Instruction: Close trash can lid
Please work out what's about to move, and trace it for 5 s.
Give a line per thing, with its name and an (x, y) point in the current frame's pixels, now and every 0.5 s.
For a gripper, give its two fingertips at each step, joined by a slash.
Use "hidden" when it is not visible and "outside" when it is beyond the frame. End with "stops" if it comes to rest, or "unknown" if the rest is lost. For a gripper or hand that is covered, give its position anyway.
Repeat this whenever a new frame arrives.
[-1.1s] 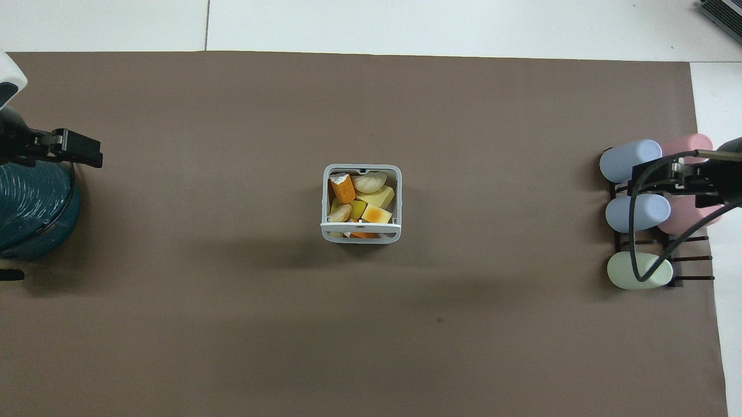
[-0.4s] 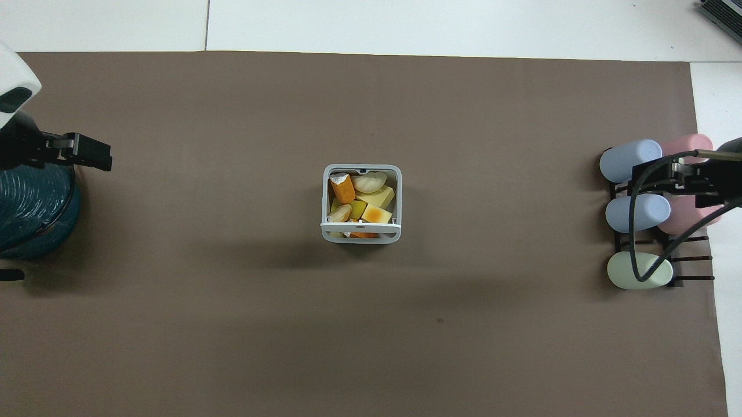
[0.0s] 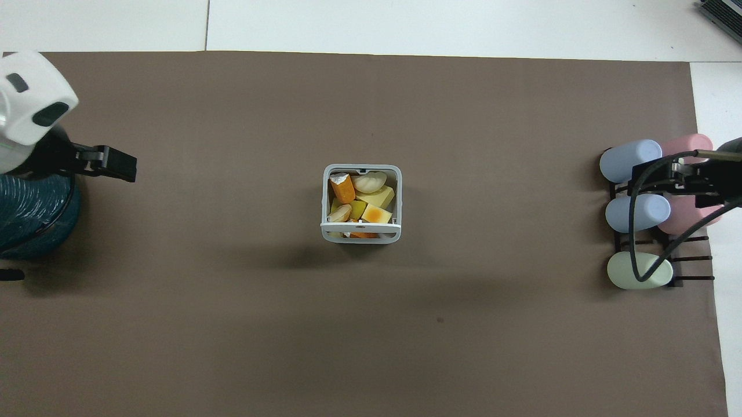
white trash can lid: (362, 227) (362, 227) (362, 227) (362, 225) (362, 213) (362, 206) stops
robot's left gripper: (211, 206)/(152, 206) (272, 235)/(247, 239) (321, 253)/(307, 256) (347, 238)/(338, 241) (358, 200)/(350, 204) (349, 177)/(343, 180) (352, 178)/(347, 181) (358, 175)/(353, 178) (362, 178)/(357, 181) (365, 179)/(360, 181) (341, 164)/(335, 168)

